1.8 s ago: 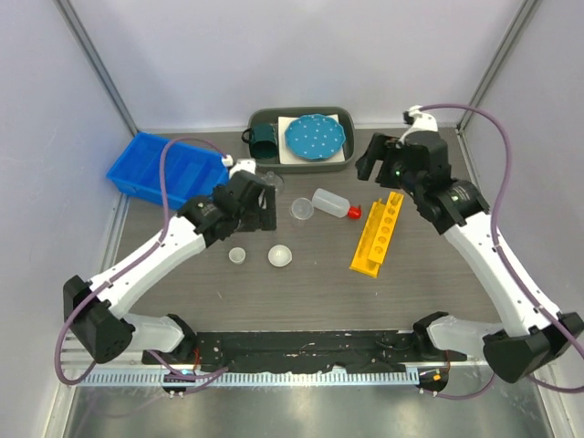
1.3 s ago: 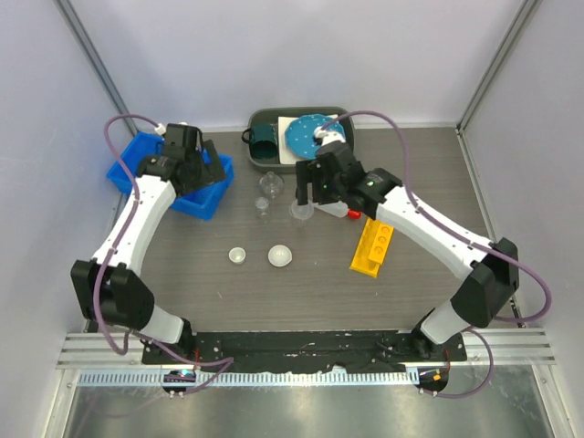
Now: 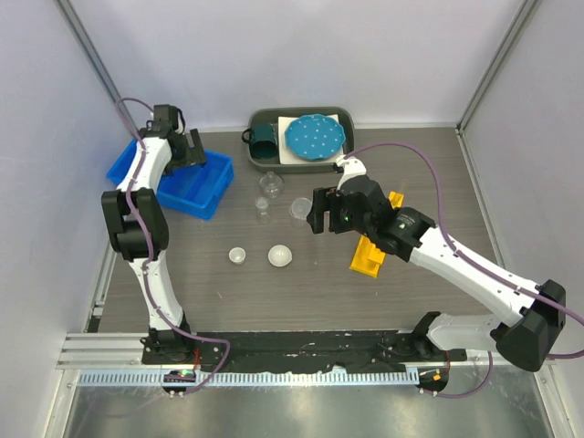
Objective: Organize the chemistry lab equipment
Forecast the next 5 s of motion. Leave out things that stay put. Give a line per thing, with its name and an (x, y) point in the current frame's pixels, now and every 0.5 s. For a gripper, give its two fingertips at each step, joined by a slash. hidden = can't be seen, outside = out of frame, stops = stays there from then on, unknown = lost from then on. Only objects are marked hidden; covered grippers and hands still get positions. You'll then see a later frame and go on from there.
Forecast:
blue divided bin: (170, 175) (170, 175) (161, 189) (167, 200) (186, 229) (192, 238) stops
robot's left gripper: (174, 174)/(202, 166) (182, 192)/(203, 186) (192, 194)/(192, 194) (199, 202)/(200, 202) (215, 218)/(216, 218) (213, 219)/(221, 206) (202, 188)/(218, 169) (216, 204)/(241, 195) (201, 230)/(228, 224) (199, 238)/(228, 233) (201, 240)/(229, 235)
robot's right gripper: (309, 218)/(335, 213) (311, 224)/(337, 218) (312, 227)/(338, 222) (315, 235)/(340, 229) (316, 240)/(341, 235) (317, 240)/(342, 235) (329, 235)/(358, 231) (359, 238)/(389, 242) (359, 239)/(387, 246) (361, 239)/(388, 248) (369, 249)/(397, 257)

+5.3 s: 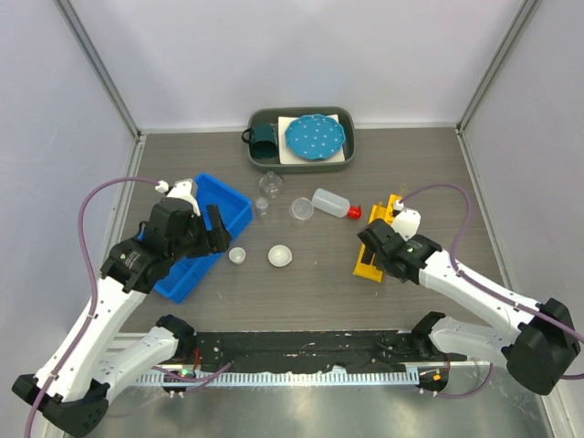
yellow test tube rack: (381, 237) (391, 218) (402, 199) (410, 175) (410, 166) stops
robot's right gripper: (372, 257)/(399, 265) (379, 254)/(393, 259) (396, 219)/(409, 224) (401, 178)/(413, 184) (397, 177)/(417, 185) (391, 165)/(417, 172) (344, 181)/(371, 181) (337, 201)/(360, 199) (331, 212)/(352, 209) (330, 212)/(347, 210) (333, 212)/(343, 210)

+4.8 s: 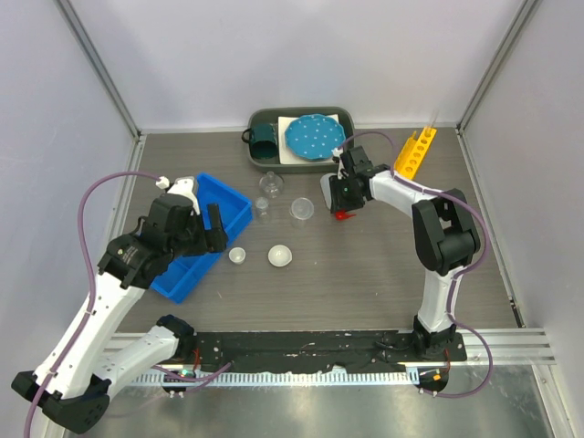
wash bottle with red cap: (334, 195) (338, 200) (319, 168) (248, 169) (220, 182) (216, 189) (214, 194) (213, 200) (216, 205) stops
robot's left gripper: (195, 240)/(226, 237) (194, 240)/(225, 237) (186, 232)/(218, 228) (168, 227)/(201, 222) (170, 238)/(203, 234) (177, 244)/(209, 240) (179, 245)/(211, 242) stops
robot's right gripper: (333, 212)/(343, 210) (338, 219)/(349, 217) (327, 186)/(339, 182) (245, 182)/(254, 175) (233, 200)/(240, 191) (228, 209)/(234, 200) (224, 209)/(230, 200) (223, 210)/(229, 201) (223, 220)/(232, 208) (226, 221)/(238, 206) (217, 227)/(228, 210)

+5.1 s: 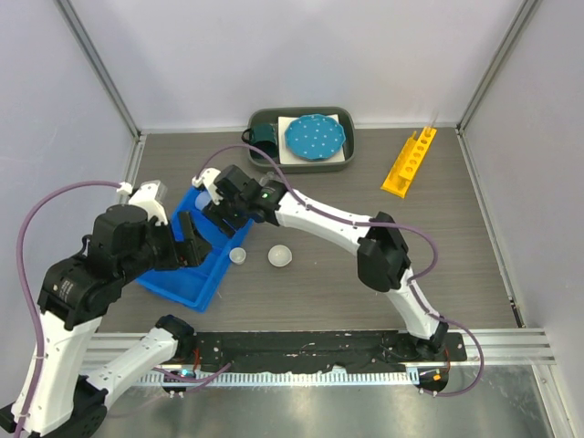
clear plastic funnel: hidden hidden (302, 209) (302, 209) (302, 209) (302, 209) (305, 210) (297, 195) (245, 188) hidden hidden
small glass beaker: hidden hidden (301, 215) (301, 215) (301, 215) (301, 215) (302, 215) (284, 209) stops
robot's left gripper: (180, 247)/(211, 244) (183, 246)/(215, 243) (225, 216)/(253, 213) (278, 195)/(301, 196) (286, 203)/(302, 204) (290, 208)/(300, 209) (293, 207)/(294, 207) (289, 192)/(290, 192) (255, 178)/(256, 178) (186, 214)/(187, 214) (179, 220)/(179, 220)
robot's right gripper: (223, 229)/(236, 211) (276, 220)/(297, 206) (346, 213)/(371, 212) (345, 221)/(370, 221) (347, 224)/(371, 224) (347, 225)/(371, 226) (347, 228)/(371, 228) (346, 227)/(371, 227) (345, 226)/(369, 226) (339, 230)/(363, 229) (338, 232)/(361, 231)

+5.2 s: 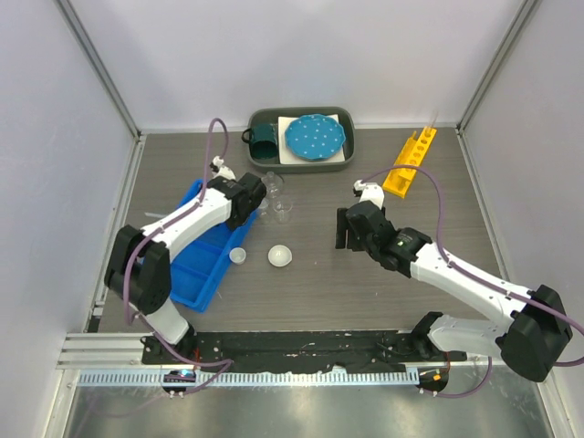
small glass beaker: (283, 209) hidden hidden hidden hidden (283, 209) (283, 209) (283, 209) (282, 206) (280, 200) (277, 194)
robot's left gripper: (182, 216)/(183, 216) (204, 207)/(205, 207) (208, 220)/(208, 220) (203, 225)/(214, 227) (200, 223)/(215, 226) (201, 222)/(223, 226) (211, 228)/(248, 237) (212, 233)/(248, 243) (208, 236)/(245, 246) (209, 236)/(245, 244) (217, 252)/(247, 256)
robot's right gripper: (338, 235)/(362, 234) (341, 239)/(364, 238) (341, 239)/(365, 238) (342, 238)/(365, 237) (342, 238)/(366, 237) (317, 239)/(340, 234) (285, 244)/(306, 238) (273, 200)/(295, 200) (282, 205)/(303, 205) (290, 210)/(293, 210) (300, 200)/(304, 199)

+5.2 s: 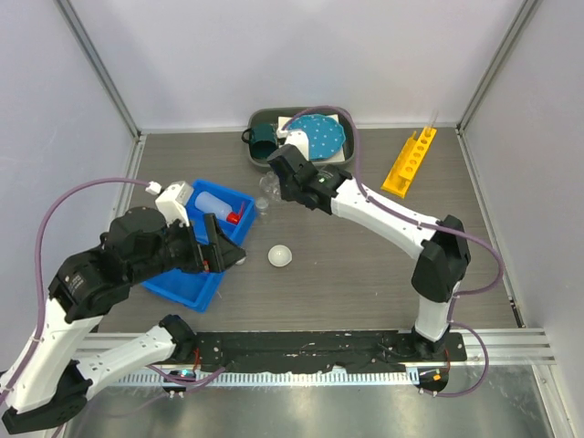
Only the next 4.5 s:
small glass beaker: (276, 192) (235, 201) (205, 223) (204, 234) hidden hidden (206, 238) (207, 243) (209, 254) (210, 260)
robot's left gripper: (214, 250)/(245, 250) (172, 246)/(211, 239) (160, 256)/(200, 249) (170, 262)/(208, 257) (194, 255)/(229, 254) (191, 241)/(225, 236) (168, 232)/(200, 217) (147, 241)/(177, 218) (132, 248)/(160, 221) (129, 251)/(153, 222)
robot's right gripper: (289, 188)/(293, 188) (240, 193)/(244, 192) (203, 222)/(207, 221) (199, 237)/(202, 235) (207, 253)/(211, 251) (211, 250)/(214, 248) (210, 240)/(213, 239) (211, 242)/(214, 240) (213, 252)/(216, 250) (212, 255)/(215, 253)

